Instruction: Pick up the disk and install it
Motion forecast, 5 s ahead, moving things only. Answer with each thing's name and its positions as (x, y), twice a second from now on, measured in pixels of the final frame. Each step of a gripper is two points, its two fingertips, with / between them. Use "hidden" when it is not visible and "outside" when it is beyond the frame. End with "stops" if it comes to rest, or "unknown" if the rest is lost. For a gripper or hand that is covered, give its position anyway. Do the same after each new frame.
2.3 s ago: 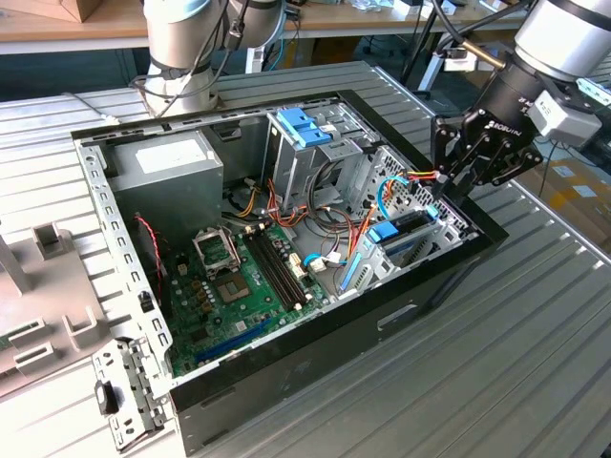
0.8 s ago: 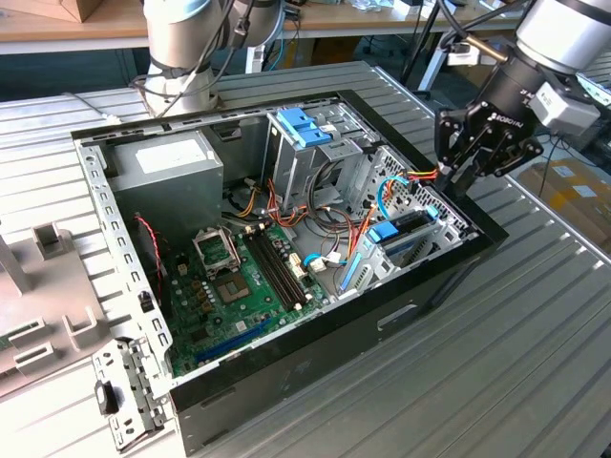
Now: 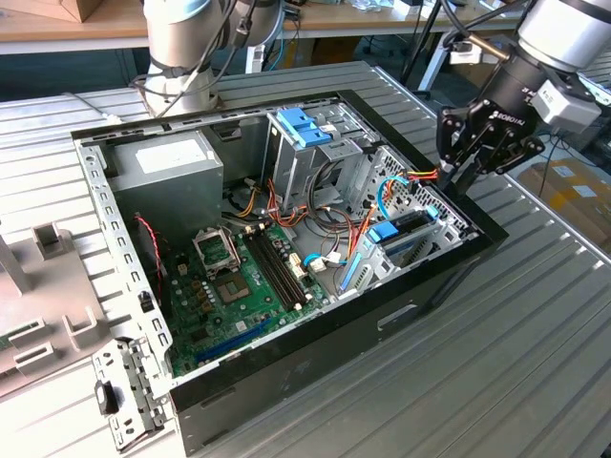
gripper: (444, 180)/(462, 184) (445, 179)/(463, 183) (447, 177)/(464, 181) (443, 173)/(460, 177) (436, 167)/(453, 171) (435, 168)/(452, 172) (434, 169)/(451, 173) (440, 171)/(445, 172) stops

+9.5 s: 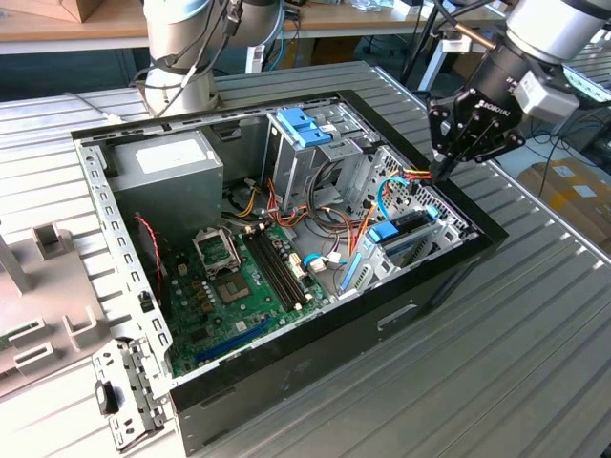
black SATA power connector with coloured wires: (434, 177) (434, 177) (433, 177) (431, 177) (427, 178) (421, 180) (416, 182) (412, 183) (408, 185) (408, 191) (417, 204)
blue SATA data cable: (388, 192) (388, 192) (388, 192) (387, 192) (386, 193) (383, 194) (380, 196) (378, 198) (376, 201) (376, 204) (380, 209)
gripper: (437, 170)/(441, 171) (436, 170)/(441, 172) (436, 170)/(441, 171) (434, 170)/(439, 172) (430, 172)/(435, 174) (425, 174)/(430, 176) (420, 177)/(425, 178) (416, 178)/(421, 180) (411, 180)/(416, 182) (409, 183)/(414, 185) (423, 202)/(428, 204)

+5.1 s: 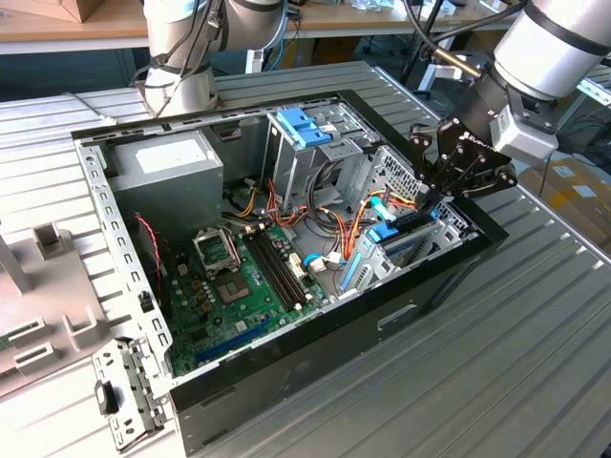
blue SATA data cable: (381, 210) (381, 209) (382, 207) (382, 206) (382, 204) (383, 203) (384, 201) (384, 200) (385, 198) stops

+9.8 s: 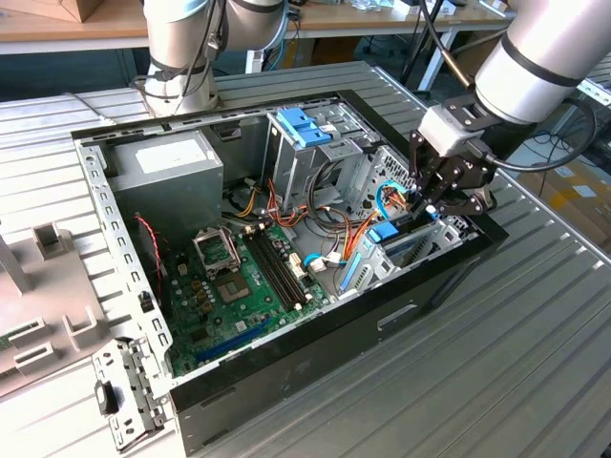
gripper: (417, 208)/(421, 212) (417, 208)/(421, 212) (415, 206)/(422, 215) (415, 203)/(425, 215) (418, 196)/(428, 209) (418, 195)/(428, 207) (420, 203)/(421, 203) (420, 206)/(420, 206) (420, 208)/(421, 208) (422, 205)/(422, 206) (425, 200)/(426, 200)

